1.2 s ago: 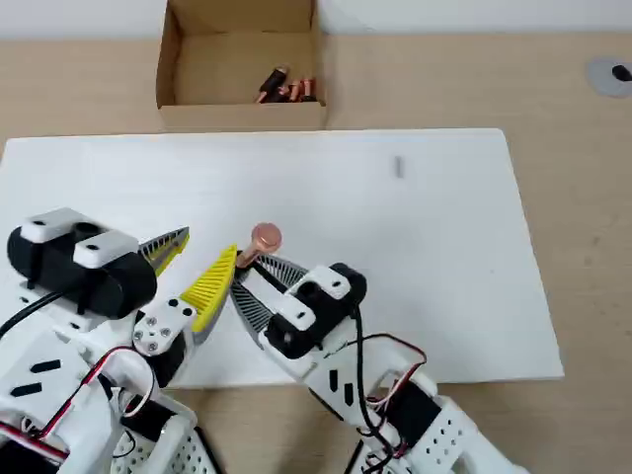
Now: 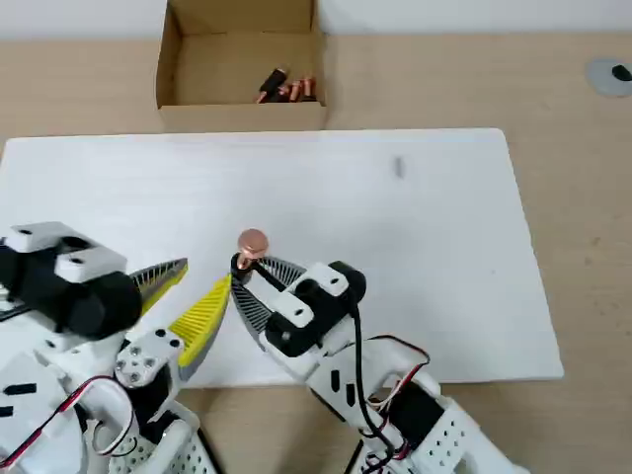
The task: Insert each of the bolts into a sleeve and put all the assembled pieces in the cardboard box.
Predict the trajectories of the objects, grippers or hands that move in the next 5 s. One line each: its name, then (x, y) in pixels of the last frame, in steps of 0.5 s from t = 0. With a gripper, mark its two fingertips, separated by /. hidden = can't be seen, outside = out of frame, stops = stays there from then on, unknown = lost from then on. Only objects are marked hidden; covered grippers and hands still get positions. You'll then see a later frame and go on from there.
copper bolt: (250, 250) (258, 184) (265, 117) (272, 88) (278, 83) (283, 79) (283, 82) (282, 88) stops
black sleeve: (241, 267) hidden hidden hidden hidden hidden hidden hidden hidden (279, 100) (279, 100)
assembled copper bolt and black sleeve: (271, 85) (271, 85) (271, 85) (271, 85) (271, 85) (270, 85) (270, 85) (250, 83) (249, 82) (256, 83) (256, 83)
left gripper: (187, 260)/(230, 275) (129, 249)/(170, 247) (71, 238)/(109, 220) (60, 235)/(91, 216) (81, 238)/(101, 228) (99, 242)/(111, 239) (109, 254)/(120, 251) (110, 256)/(121, 253) (114, 264)/(125, 261) (122, 277)/(133, 275) (133, 290)/(142, 289)
right gripper: (231, 276)/(251, 257) (241, 207)/(260, 193) (252, 138)/(270, 129) (261, 106)/(278, 100) (269, 99)/(285, 94) (275, 94)/(291, 90) (274, 95)/(293, 90) (279, 93)/(308, 86) (339, 109)/(367, 104) (407, 181)/(431, 180) (401, 263)/(419, 262)

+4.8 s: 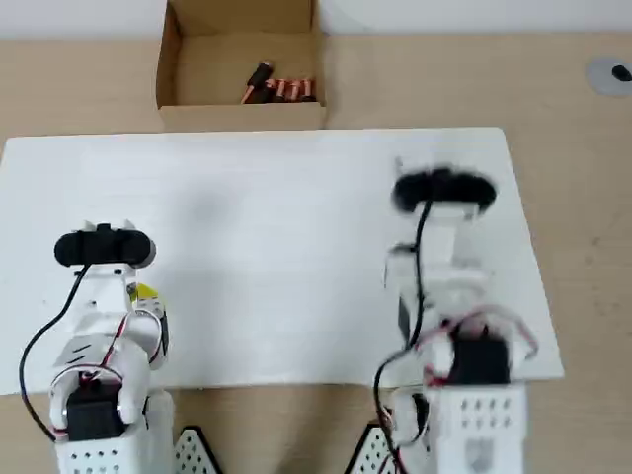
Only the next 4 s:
left gripper: (128, 285)/(138, 283) (139, 297)/(148, 296) stops
right gripper: (407, 252)/(427, 252) (393, 279)/(408, 276) (391, 283)/(403, 280) stops

